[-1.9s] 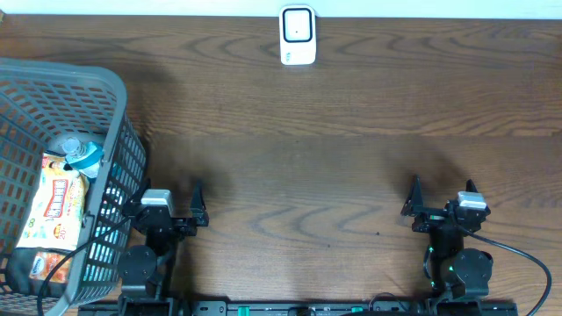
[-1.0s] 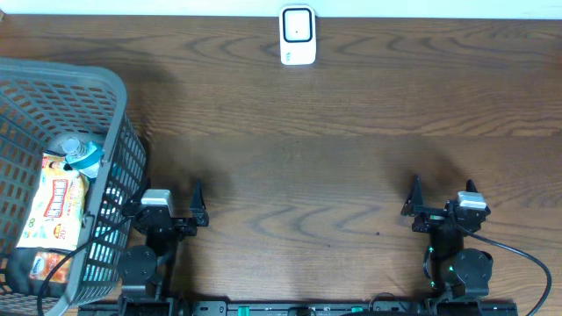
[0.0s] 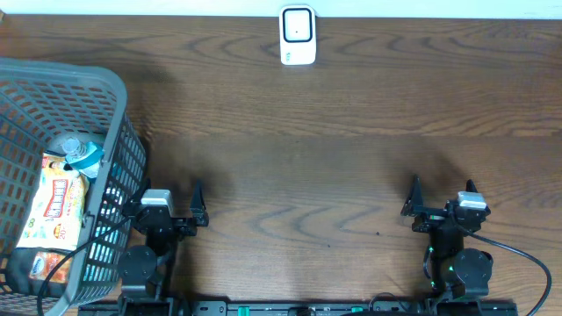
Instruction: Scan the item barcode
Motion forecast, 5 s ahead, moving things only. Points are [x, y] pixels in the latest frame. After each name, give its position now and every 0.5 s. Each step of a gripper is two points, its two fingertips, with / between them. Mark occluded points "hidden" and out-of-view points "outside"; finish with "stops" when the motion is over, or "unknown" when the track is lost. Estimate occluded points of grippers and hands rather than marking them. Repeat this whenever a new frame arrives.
robot's left gripper: [151, 179]/[198, 181] [151, 179]/[198, 181] [151, 179]/[198, 181] [151, 179]/[198, 181] [151, 179]/[198, 181] [151, 179]/[198, 181] [151, 179]/[198, 181] [171, 172]/[216, 184] [160, 146]/[216, 175] [61, 90]/[134, 81] [19, 132]/[71, 88]

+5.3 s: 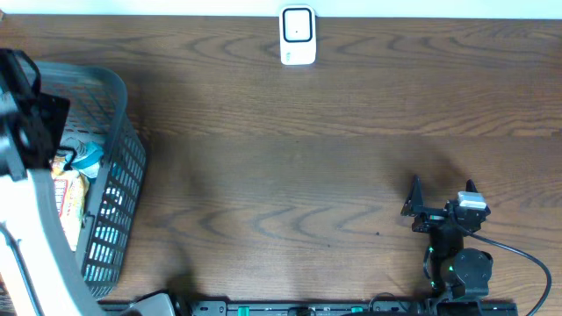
teal mouthwash bottle: [84, 157] [84, 157] [84, 157] [84, 157] [83, 156] [68, 133] [119, 105] [248, 120] [282, 149] [276, 154] [274, 154]
robot's left gripper: [27, 170]/[44, 114] [63, 172]/[72, 124] [81, 172]/[89, 130] [86, 173]/[93, 140] [81, 165]/[87, 152] [27, 144]/[29, 124] [99, 112]/[101, 94] [254, 122]/[266, 111] [271, 143]/[284, 135] [270, 149]/[283, 143] [264, 155]/[276, 142]

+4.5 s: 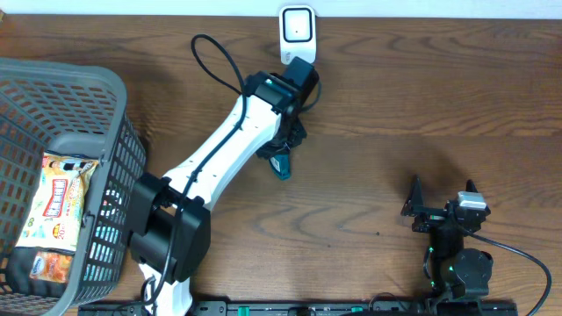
yellow and white snack bag: [57, 202] [57, 202] [57, 202] [57, 202] [57, 202] [57, 202] [57, 202] [57, 202] [55, 200] [69, 188] [77, 190]
robot's left gripper: [270, 150]/[283, 144] [263, 155]/[276, 141] [247, 131]/[278, 101] [104, 139]/[135, 88] [24, 211]/[30, 153] [44, 227]/[50, 179] [49, 213]/[78, 178] [62, 215]/[96, 190] [70, 206]/[71, 205] [8, 167]/[9, 166] [11, 195]/[52, 155]

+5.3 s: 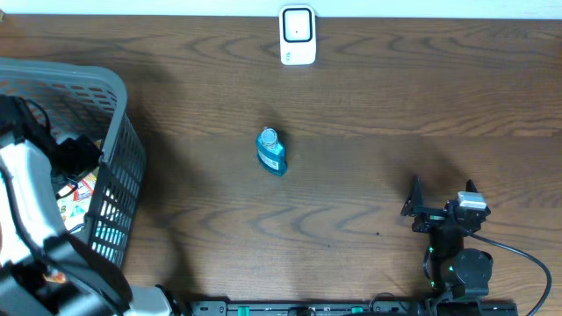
yellow and white snack bag: [77, 190] [76, 188] [51, 165] [88, 112] [240, 138] [299, 141] [328, 133] [332, 145] stops
robot's left gripper: [58, 192]/[96, 162] [85, 198]/[94, 193] [49, 169]/[51, 167] [87, 97]/[89, 96] [265, 163]/[267, 167] [378, 126]/[380, 128] [332, 139]/[335, 139] [333, 135]/[367, 139] [270, 76]/[333, 93] outside/[44, 134] outside/[22, 145]

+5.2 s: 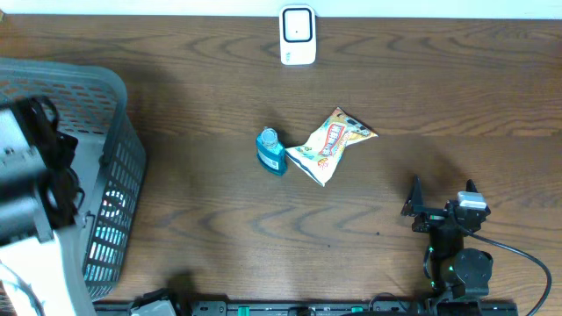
robot's left gripper: [13, 200]/[40, 145] [66, 200]/[91, 157] [104, 222]/[122, 183] [112, 223]/[127, 184] [114, 215]/[127, 188] [44, 163]/[61, 129] [53, 191]/[77, 145] [102, 210]/[125, 171] [102, 218]/[125, 181] [113, 225]/[135, 188] [117, 217]/[131, 194]

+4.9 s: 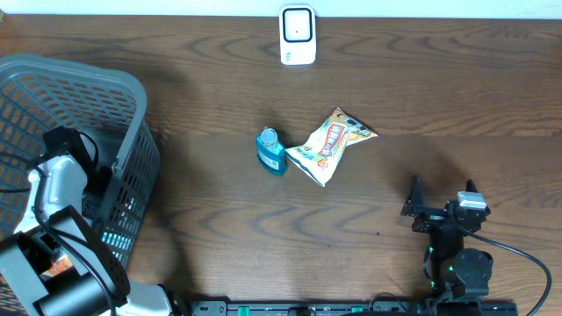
small dark green box with white circle: [121, 204] hidden hidden [211, 165] [232, 185] [251, 203] [258, 211] stops
robot's left gripper: [117, 217]/[131, 193] [100, 203]/[114, 179] [36, 138]/[49, 108] [170, 134]/[195, 118] [214, 196]/[238, 181] [239, 218]/[269, 195] [225, 170]/[271, 155] [38, 148]/[82, 98] [43, 217]/[68, 171] [92, 256]/[118, 219] [111, 253]/[115, 247]

